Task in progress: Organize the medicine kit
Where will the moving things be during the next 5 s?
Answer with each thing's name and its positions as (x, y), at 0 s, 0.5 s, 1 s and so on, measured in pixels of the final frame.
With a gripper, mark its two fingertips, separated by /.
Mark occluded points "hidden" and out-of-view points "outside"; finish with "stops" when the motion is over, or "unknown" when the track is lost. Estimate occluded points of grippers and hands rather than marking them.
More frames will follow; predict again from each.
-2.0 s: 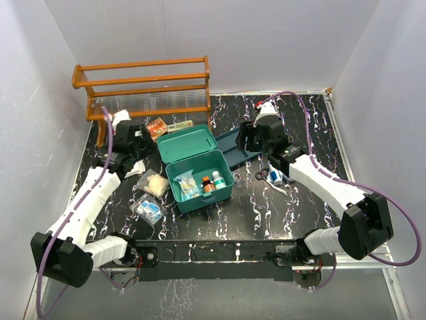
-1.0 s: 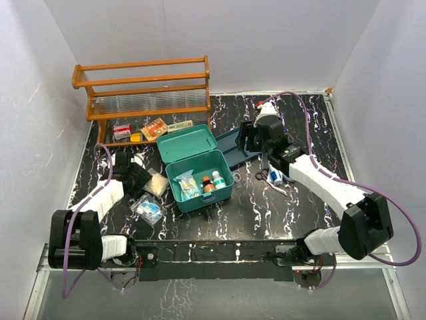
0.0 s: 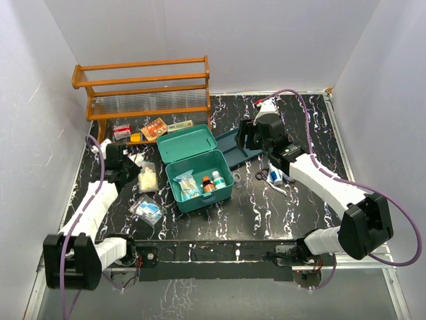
clear bag of cream gloves: (147, 177) (137, 148) (159, 121) (166, 110) (168, 111) (179, 124) (196, 153) (196, 166) (192, 177) (187, 185) (188, 187)
robot's left gripper: (136, 170)/(137, 169) (130, 142)/(131, 141) (150, 114)/(150, 113) (154, 103)/(155, 102) (151, 101)/(152, 100) (130, 114)/(143, 104) (134, 136)/(148, 125) (132, 150)/(147, 140) (126, 161)/(142, 151) stops
robot's right gripper: (236, 137)/(252, 136) (214, 128)/(228, 126) (180, 127)/(191, 122) (167, 116)/(172, 109) (169, 115)/(169, 114) (182, 129)/(183, 128) (200, 159)/(202, 158) (200, 171)/(201, 171) (196, 181)/(198, 180) (186, 188)/(189, 188) (186, 181)/(197, 179)

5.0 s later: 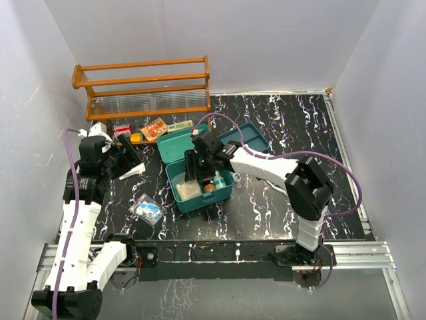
clear bag of blue-white sachets: (148, 209) (148, 209) (148, 209) (148, 209) (149, 211) (150, 205) (151, 202) (152, 200) (152, 200) (151, 193) (148, 178)
robot's left gripper: (126, 164)/(143, 153) (126, 170)/(142, 158) (127, 194)/(141, 178) (131, 212)/(144, 195) (135, 217)/(145, 203) (138, 206)/(141, 202) (137, 190)/(145, 182) (138, 203)/(152, 193) (143, 207)/(152, 200) (146, 199)/(147, 198) (141, 187)/(142, 186)
robot's right gripper: (186, 180)/(197, 178) (187, 182)/(195, 180) (183, 189)/(191, 186) (185, 171)/(195, 168) (195, 157)/(205, 154) (209, 143)/(219, 141) (213, 137)/(223, 135) stops

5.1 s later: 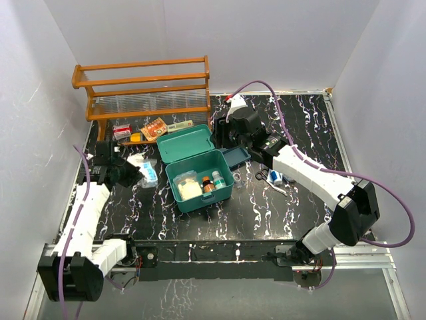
clear bag of blue-white sachets: (148, 173) (159, 145) (168, 135) (170, 136) (182, 138) (192, 161) (186, 181) (188, 183) (191, 183) stops
robot's left gripper: (142, 176)/(143, 175) (156, 146)/(157, 145) (166, 139)/(166, 138) (166, 141)/(167, 140) (155, 163)/(161, 149) (147, 171)/(156, 159) (145, 176)/(154, 164) stops
robot's right gripper: (211, 138)/(222, 135) (185, 143)/(198, 137) (172, 144)/(180, 142) (172, 141)/(176, 140) (184, 140)/(186, 140) (198, 163)/(200, 163) (187, 185)/(189, 185) (183, 184)/(192, 184) (191, 179)/(201, 178) (187, 188)/(194, 186) (178, 189)/(187, 187)

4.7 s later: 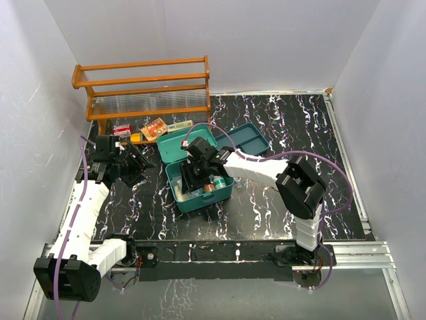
robot's left gripper: (144, 177)/(154, 165) (143, 177)/(154, 165) (141, 175)/(152, 163) (142, 175)/(153, 164) (142, 175)/(153, 164) (146, 177)/(156, 166) (146, 179)/(157, 167) (146, 179)/(157, 168) (145, 180)/(156, 168) (137, 175)/(148, 163) (118, 178)/(130, 165)
robot's right gripper: (183, 192)/(190, 190) (181, 178)/(191, 176) (185, 180)/(192, 178) (188, 183)/(196, 180) (193, 183)/(195, 182) (180, 182)/(182, 182) (177, 187)/(180, 186) (178, 188)/(182, 187) (178, 187)/(184, 185) (188, 162)/(195, 159) (217, 141)/(224, 140)

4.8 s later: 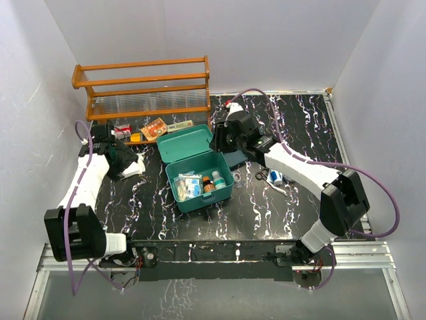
white gauze packet: (130, 166) (130, 164) (130, 162) (130, 161) (130, 158) (143, 143) (175, 142) (188, 161) (192, 179) (191, 184) (189, 185)
robot's left gripper: (122, 176)/(134, 162) (119, 175)/(128, 167) (113, 168)/(124, 160) (118, 163)/(123, 160) (120, 161)/(121, 160) (125, 141)/(126, 140) (169, 140)/(170, 140) (183, 168)/(184, 167) (179, 179)/(181, 178) (179, 185)/(181, 183) (175, 176)/(182, 171)
robot's right gripper: (210, 145)/(218, 144) (231, 133)/(239, 132) (237, 133)/(244, 132) (236, 136)/(243, 135) (236, 135)/(243, 135) (235, 135)/(241, 135) (230, 133)/(239, 133) (213, 144)/(223, 142) (208, 156)/(218, 153) (208, 158)/(217, 154) (205, 161)/(215, 158)

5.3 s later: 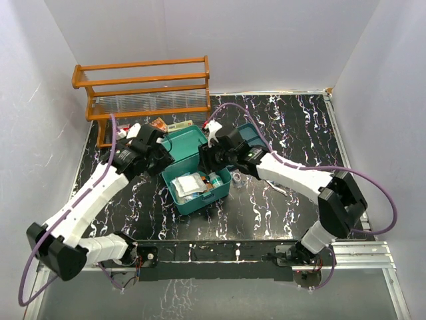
robot's left gripper: (163, 168)/(172, 161) (165, 190)/(172, 186) (169, 187)/(173, 185) (169, 186)/(172, 185) (169, 185)/(172, 184) (168, 184)/(172, 182) (156, 157)/(165, 153) (158, 143)/(170, 139) (163, 134)/(176, 130) (178, 126)/(190, 124) (184, 123)/(196, 122)
robot's right gripper: (198, 168)/(205, 164) (188, 191)/(194, 186) (186, 188)/(192, 183) (185, 182)/(191, 176) (181, 190)/(187, 184) (180, 190)/(187, 184) (198, 143)/(208, 140) (260, 136)/(273, 138) (267, 157)/(281, 159) (267, 164)/(278, 165) (270, 162)/(276, 162)

